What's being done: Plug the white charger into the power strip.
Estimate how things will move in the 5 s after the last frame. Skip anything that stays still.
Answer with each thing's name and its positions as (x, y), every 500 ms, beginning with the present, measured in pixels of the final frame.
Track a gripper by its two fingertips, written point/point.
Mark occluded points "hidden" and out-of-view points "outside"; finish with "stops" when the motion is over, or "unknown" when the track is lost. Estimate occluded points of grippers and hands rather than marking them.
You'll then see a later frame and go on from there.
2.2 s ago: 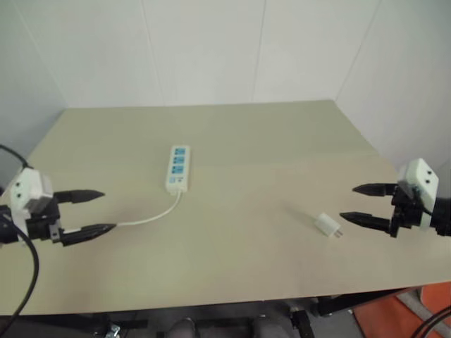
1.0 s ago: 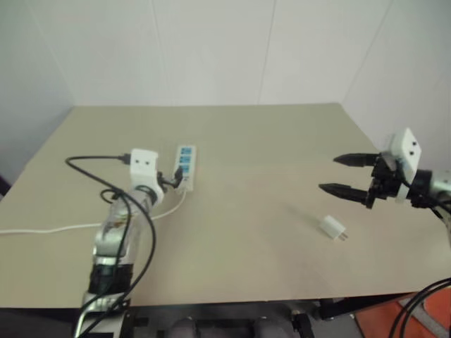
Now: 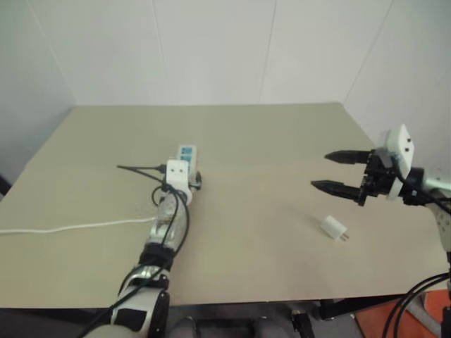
white power strip with blue sockets: (185, 168) (186, 169) (188, 168) (198, 187) (209, 212) (216, 233) (223, 243) (227, 242) (230, 241) stops
left gripper: (171, 171)/(199, 171) (173, 177)/(197, 178) (174, 176)/(197, 177) (180, 188)/(197, 200) (186, 204)/(196, 227) (193, 218)/(197, 247) (201, 227)/(202, 256) (204, 226)/(207, 255) (207, 225)/(210, 254) stops
right gripper: (324, 156)/(310, 182) (322, 156)/(309, 182) (324, 154)/(311, 181) (326, 154)/(312, 181) (326, 155)/(313, 182) (326, 159)/(314, 186) (328, 164)/(315, 189) (335, 172)/(320, 187) (318, 206)/(315, 213) (316, 216)/(313, 223) (314, 221)/(311, 229)

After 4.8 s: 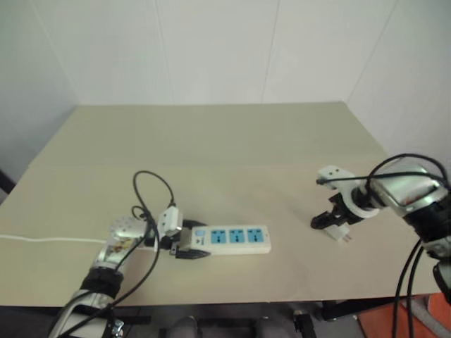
white charger: (337, 229) (337, 229) (337, 229) (334, 232) (295, 182) (270, 184) (252, 196) (234, 210) (217, 223) stops
right gripper: (314, 218)/(311, 226) (315, 225)/(312, 232) (316, 229)/(313, 237) (324, 225)/(318, 232) (285, 175)/(278, 180) (264, 173)/(258, 181) (247, 183)/(240, 194) (227, 198)/(222, 209) (211, 212)/(207, 224) stops

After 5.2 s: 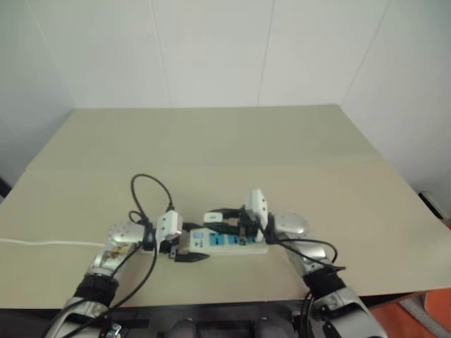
left gripper: (206, 227)/(210, 256) (205, 227)/(210, 256) (205, 228)/(209, 257) (206, 228)/(210, 257) (206, 228)/(210, 257) (204, 228)/(208, 257) (202, 229)/(206, 258) (202, 229)/(206, 259) (202, 229)/(206, 261) (197, 222)/(198, 255) (165, 211)/(167, 246)
right gripper: (207, 213)/(203, 225) (206, 215)/(202, 227) (206, 218)/(201, 229) (208, 219)/(204, 231) (211, 219)/(207, 232) (209, 220)/(205, 233) (206, 220)/(203, 237) (212, 216)/(210, 239) (229, 207)/(225, 234) (252, 196)/(249, 224) (286, 196)/(282, 224)

